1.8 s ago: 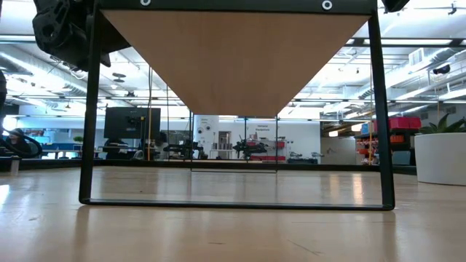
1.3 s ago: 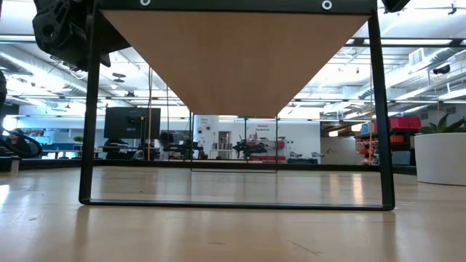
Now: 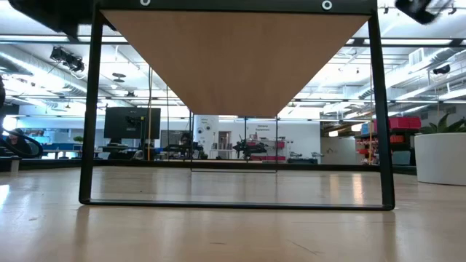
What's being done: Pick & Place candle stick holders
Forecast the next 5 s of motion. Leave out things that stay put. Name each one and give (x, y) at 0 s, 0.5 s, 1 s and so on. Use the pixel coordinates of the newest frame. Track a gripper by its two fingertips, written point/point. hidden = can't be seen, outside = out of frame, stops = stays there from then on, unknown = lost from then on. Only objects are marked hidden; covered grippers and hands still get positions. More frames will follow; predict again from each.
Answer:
robot's left gripper: (205, 12)/outside outside outside outside outside outside outside outside (178, 5)/outside outside outside

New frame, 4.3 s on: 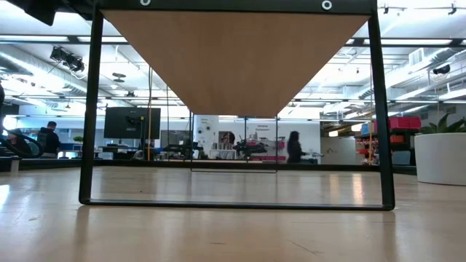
robot's left gripper: (177, 5)/outside outside outside outside outside outside outside outside outside outside outside

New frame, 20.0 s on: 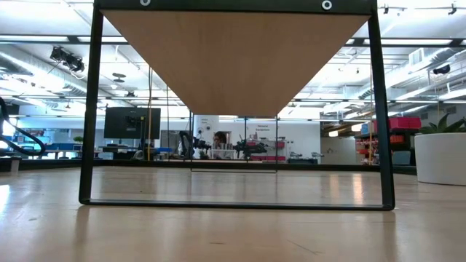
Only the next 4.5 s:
robot's left gripper: outside outside outside outside outside (135, 28)/(133, 25) (129, 79)/(128, 77) (130, 79)/(129, 77) (128, 66)/(127, 63) (128, 64)/(127, 61)
robot's right gripper: outside outside outside outside outside (354, 40)/(352, 50) (349, 51)/(348, 61) (349, 55)/(348, 64) (361, 30)/(359, 42) (370, 19)/(366, 33)

